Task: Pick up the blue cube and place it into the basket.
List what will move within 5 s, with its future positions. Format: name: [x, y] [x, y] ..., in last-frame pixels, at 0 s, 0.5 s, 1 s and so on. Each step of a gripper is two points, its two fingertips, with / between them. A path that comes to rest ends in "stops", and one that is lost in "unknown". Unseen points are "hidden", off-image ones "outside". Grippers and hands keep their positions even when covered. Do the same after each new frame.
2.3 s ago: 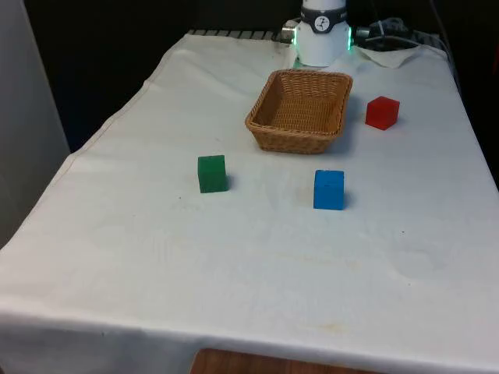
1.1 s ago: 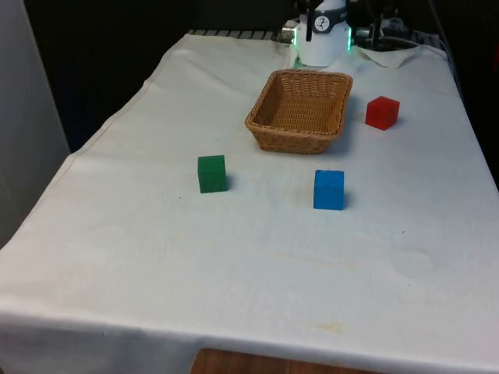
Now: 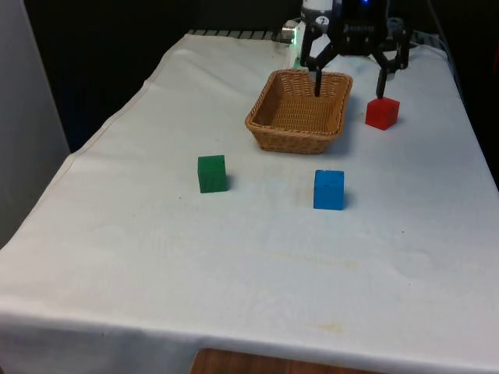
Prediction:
blue cube: [329, 189] [329, 189] [329, 189] [329, 189] [329, 189] [329, 189] [329, 189] [329, 189] [329, 189] [329, 189] [329, 179]
black two-finger gripper: [317, 96]/[380, 98] [323, 117]/[386, 119] [325, 136]/[386, 139] [321, 147]/[380, 152] [316, 158]/[374, 165] [311, 169]/[367, 177] [301, 177]/[356, 186] [299, 182]/[353, 192] [305, 187]/[350, 196] [310, 190]/[346, 198] [312, 179]/[345, 187]

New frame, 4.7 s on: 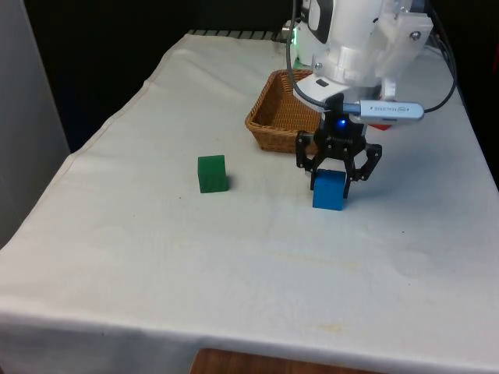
blue cube: [329, 189] [329, 172] [328, 146] [326, 125] [314, 109] [300, 97] [287, 86] [286, 76] [288, 67] [295, 61] [302, 58]
black two-finger gripper: [312, 190]/[345, 198] [312, 172]/[345, 180] [311, 146]/[346, 154] [308, 125]/[343, 133] [296, 108]/[330, 117] [283, 96]/[316, 104] [271, 86]/[302, 93] [271, 76]/[301, 83] [274, 67]/[303, 74] [280, 62]/[309, 67] [288, 59]/[317, 64]

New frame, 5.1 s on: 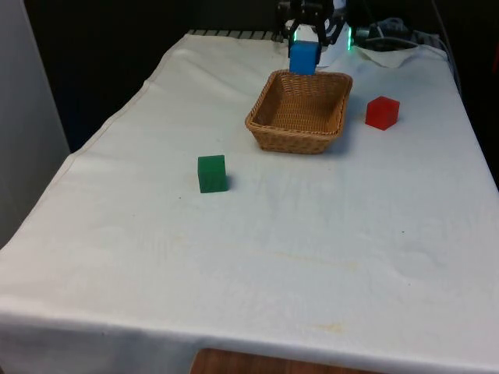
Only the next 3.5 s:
blue cube: [303, 58] [305, 59] [308, 79] [308, 96] [300, 105] [298, 107] [296, 112] [296, 112]
black two-finger gripper: [289, 58]/[318, 64] [290, 60]/[319, 66] [294, 79]/[322, 85] [295, 96]/[322, 101] [287, 106]/[314, 111] [284, 108]/[312, 112] [278, 101]/[320, 108] [278, 90]/[321, 97]

